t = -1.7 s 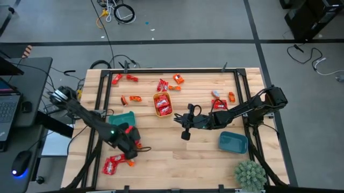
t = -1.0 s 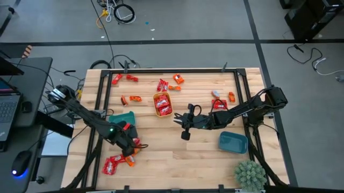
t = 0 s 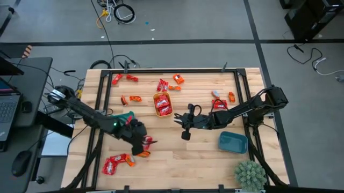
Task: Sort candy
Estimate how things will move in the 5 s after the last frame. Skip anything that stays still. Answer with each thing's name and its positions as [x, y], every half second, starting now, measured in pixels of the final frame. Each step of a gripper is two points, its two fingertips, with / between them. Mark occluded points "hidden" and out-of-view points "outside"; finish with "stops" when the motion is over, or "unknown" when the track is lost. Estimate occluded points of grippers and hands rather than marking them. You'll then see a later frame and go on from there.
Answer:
red candy packet: [147, 142] [157, 111] [163, 102] stops
red candy packet: [110, 167] [110, 167] [110, 167] [110, 167] [110, 167] [110, 167] hidden hidden hidden hidden [110, 180]
robot's left gripper: [146, 139]/[146, 139] [160, 109]/[160, 109] [164, 106]/[164, 106] [163, 105]/[165, 107] [160, 117]/[160, 117] [134, 150]/[134, 150] [111, 168]/[112, 169] [108, 167]/[112, 171] [108, 165]/[113, 170] [110, 171]/[113, 177] [116, 176]/[116, 177]
robot's right gripper: [174, 121]/[175, 119] [180, 114]/[181, 112] [180, 114]/[181, 112] [181, 114]/[181, 112] [177, 115]/[177, 115] [172, 121]/[172, 121] stops

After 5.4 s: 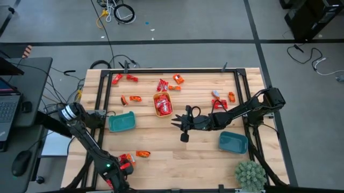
red candy packet: [111, 182] [110, 181] hidden hidden [165, 98] [164, 99] [163, 101] [158, 104] [150, 109] stops
red candy packet: [123, 159] [123, 159] [127, 156] [128, 154] stops
robot's left gripper: [119, 180]/[120, 184] [116, 177]/[118, 185] [116, 170]/[116, 171] [132, 149]/[132, 149] [159, 113]/[159, 113] [162, 103]/[162, 103] [162, 103]/[162, 103] [164, 101]/[165, 106] [163, 97]/[163, 97] [148, 110]/[149, 112] [149, 109]/[150, 115]
robot's right gripper: [171, 123]/[172, 121] [171, 123]/[172, 121] [171, 123]/[172, 121] [174, 121]/[175, 118] [179, 115]/[180, 113] [183, 115]/[184, 113] [183, 114]/[184, 112] [181, 113]/[183, 110] [177, 107]/[179, 104] [177, 103]/[178, 101] [177, 104]/[178, 101]

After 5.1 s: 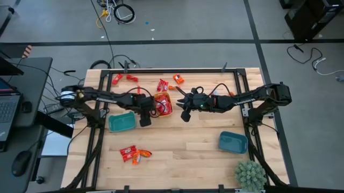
red candy packet: [150, 110] hidden [154, 104] [163, 99] hidden hidden [163, 99] stops
robot's left gripper: [148, 110]/[149, 115] [150, 110]/[150, 113] [149, 101]/[149, 101] [165, 102]/[165, 102] [166, 101]/[166, 101] [167, 100]/[167, 103] [165, 98]/[165, 102] [150, 101]/[150, 101] [136, 102]/[136, 102] [134, 102]/[135, 105] [133, 97]/[137, 104]
robot's right gripper: [177, 104]/[178, 101] [177, 104]/[178, 102] [177, 103]/[178, 103] [177, 102]/[177, 102] [177, 101]/[178, 100] [177, 101]/[178, 98] [177, 101]/[180, 95] [177, 99]/[177, 99] [172, 105]/[172, 104] [172, 111]/[173, 108] [174, 112]/[174, 108]

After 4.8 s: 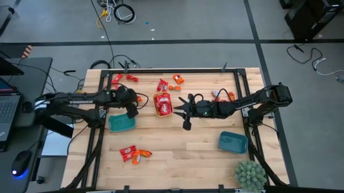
teal green tub: [122, 122] [124, 121] [128, 119] stops
orange candy: [135, 99] [138, 98] hidden hidden hidden hidden hidden hidden hidden hidden [135, 116]
robot's left gripper: [132, 99]/[135, 105] [131, 94]/[135, 102] [138, 94]/[138, 95] [143, 91]/[144, 92] [143, 91]/[144, 97] [142, 93]/[141, 99] [148, 88]/[149, 89] [143, 102]/[144, 103] [132, 120]/[133, 121] [136, 116]/[137, 118] [132, 106]/[137, 110]

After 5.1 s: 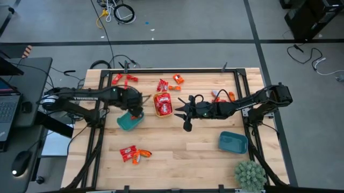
orange candy: hidden hidden [123, 100] hidden hidden hidden hidden hidden hidden hidden [133, 122]
robot's left gripper: [128, 104]/[133, 107] [121, 99]/[126, 100] [119, 100]/[125, 101] [124, 97]/[126, 99] [132, 100]/[132, 101] [127, 117]/[127, 117] [125, 121]/[127, 123] [134, 121]/[135, 123] [145, 130]/[145, 130] [147, 143]/[146, 150] [146, 147]/[144, 157]

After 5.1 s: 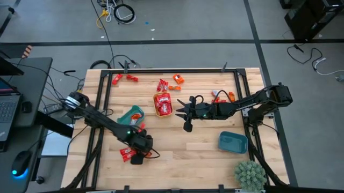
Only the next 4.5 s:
orange candy: [145, 153] [146, 150] [147, 149] hidden hidden hidden hidden hidden hidden [138, 118]
robot's left gripper: [145, 147]/[144, 157] [143, 141]/[143, 143] [148, 141]/[148, 142] [150, 147]/[147, 153] [151, 143]/[146, 150] [148, 131]/[148, 132] [135, 117]/[136, 117] [134, 123]/[135, 124] [138, 120]/[140, 125] [137, 140]/[137, 143]

